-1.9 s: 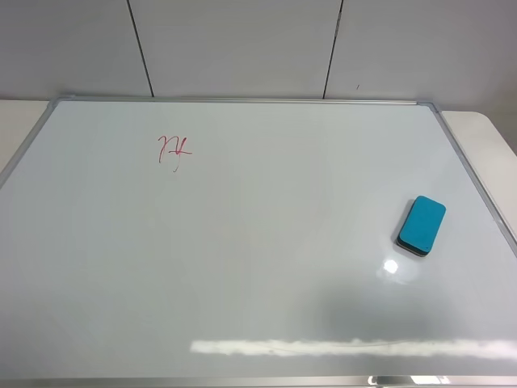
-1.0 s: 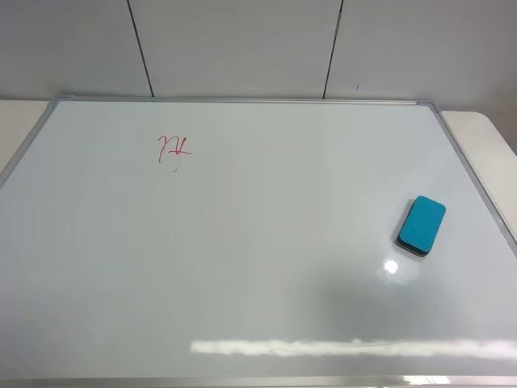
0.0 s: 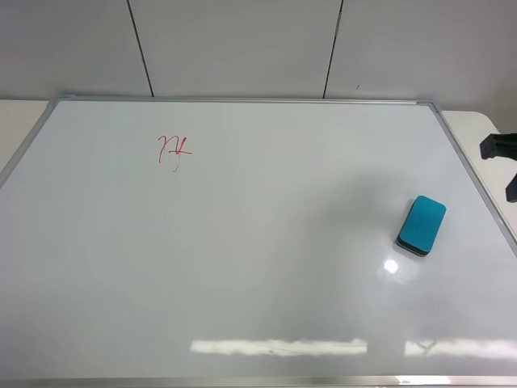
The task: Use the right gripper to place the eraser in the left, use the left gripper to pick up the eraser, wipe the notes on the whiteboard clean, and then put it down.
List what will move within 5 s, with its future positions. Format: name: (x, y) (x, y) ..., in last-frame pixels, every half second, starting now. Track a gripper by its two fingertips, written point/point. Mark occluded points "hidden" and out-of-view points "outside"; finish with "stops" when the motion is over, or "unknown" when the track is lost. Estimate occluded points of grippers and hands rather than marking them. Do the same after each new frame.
blue whiteboard eraser: (421, 226) (421, 226) (421, 226) (409, 224) (346, 223) (247, 222) (161, 220) (120, 221) stops
right gripper: outside outside (442, 223)/(445, 217) (427, 224)/(431, 218) (362, 226)/(365, 220) (260, 225)/(264, 220) (172, 219)/(177, 216) (132, 218)/(137, 215) (151, 152)/(157, 150) (305, 104)/(312, 104) outside

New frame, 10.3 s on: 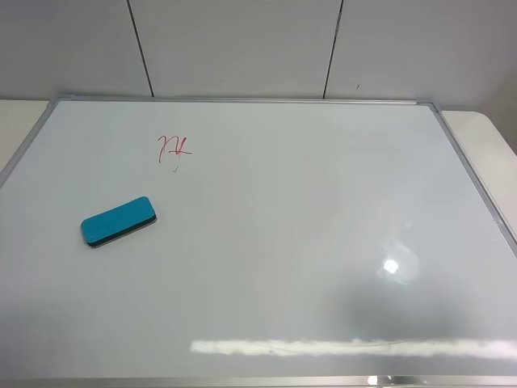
blue whiteboard eraser: (119, 221) (119, 221) (119, 221) (119, 221) (119, 221) (119, 221) (118, 203) (117, 182) (121, 162) (142, 163) (179, 161)
left gripper: outside outside (53, 220)/(79, 242) (78, 218)/(100, 247) (92, 215)/(111, 244) (104, 213)/(119, 239) (102, 200)/(125, 217) (99, 186)/(131, 193) (105, 172)/(137, 171) (128, 172)/(157, 171) (165, 168)/(194, 169)

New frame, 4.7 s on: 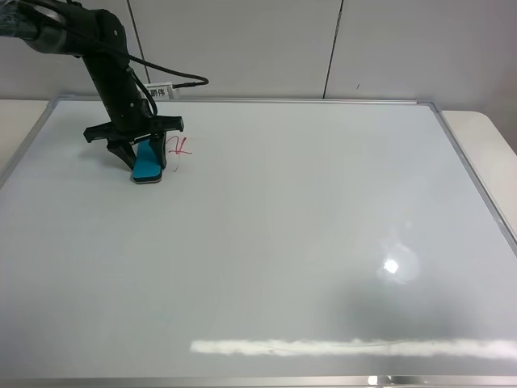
blue whiteboard eraser: (149, 160) (202, 162) (173, 150) (184, 149) (194, 148) (197, 146) (171, 139) (148, 134) (139, 132) (131, 130) (172, 133)
left gripper: (134, 168)/(164, 168) (188, 168)/(217, 170) (159, 156)/(187, 158) (170, 154)/(198, 156) (180, 153)/(208, 155) (183, 150)/(210, 153) (156, 144)/(184, 148) (133, 139)/(161, 143) (124, 137)/(152, 141) (116, 136)/(143, 139) (157, 137)/(184, 140)

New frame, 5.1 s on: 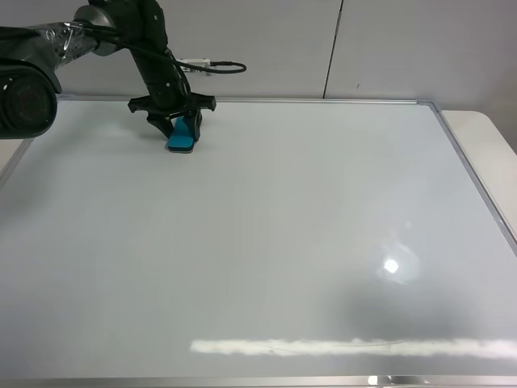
blue whiteboard eraser: (184, 133) (178, 132) (176, 131) (195, 136) (174, 127) (142, 123) (120, 144) (99, 168) (95, 195) (103, 214) (104, 216)
left gripper: (170, 137)/(196, 141) (165, 136)/(191, 140) (162, 135)/(189, 139) (181, 140)/(208, 144) (161, 129)/(186, 135) (128, 125)/(154, 131) (104, 148)/(134, 154) (81, 174)/(115, 180) (71, 201)/(116, 205) (73, 216)/(134, 217) (39, 168)/(112, 172)

